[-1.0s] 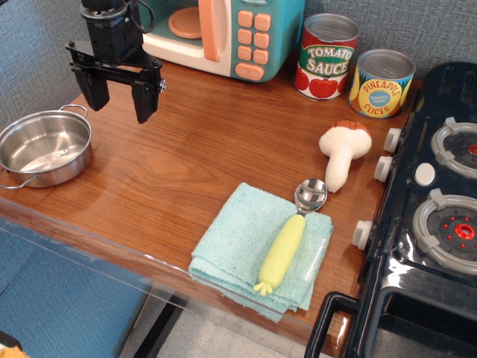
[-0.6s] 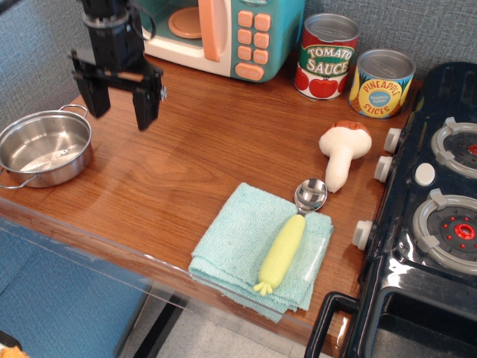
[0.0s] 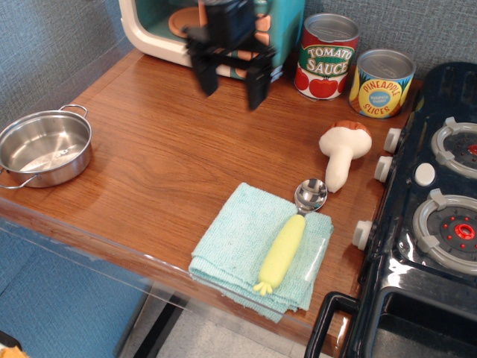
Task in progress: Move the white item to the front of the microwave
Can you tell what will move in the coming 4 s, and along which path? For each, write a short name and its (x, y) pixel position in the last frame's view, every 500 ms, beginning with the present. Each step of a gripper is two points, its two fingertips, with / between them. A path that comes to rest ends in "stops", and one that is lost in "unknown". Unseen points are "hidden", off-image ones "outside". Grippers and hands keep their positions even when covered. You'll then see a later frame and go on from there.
white plush mushroom: (344, 150) (344, 149) (345, 145) (332, 146) (320, 140) (228, 88) (142, 49) (136, 52) (133, 69)
black robot gripper: (209, 93)/(253, 107) (305, 108)/(356, 123) (329, 136)/(379, 157) (316, 140)/(358, 165) (313, 133)/(341, 154) (221, 83)/(252, 97) (134, 49)/(165, 57) (126, 50)/(166, 59) (124, 55)/(167, 66)

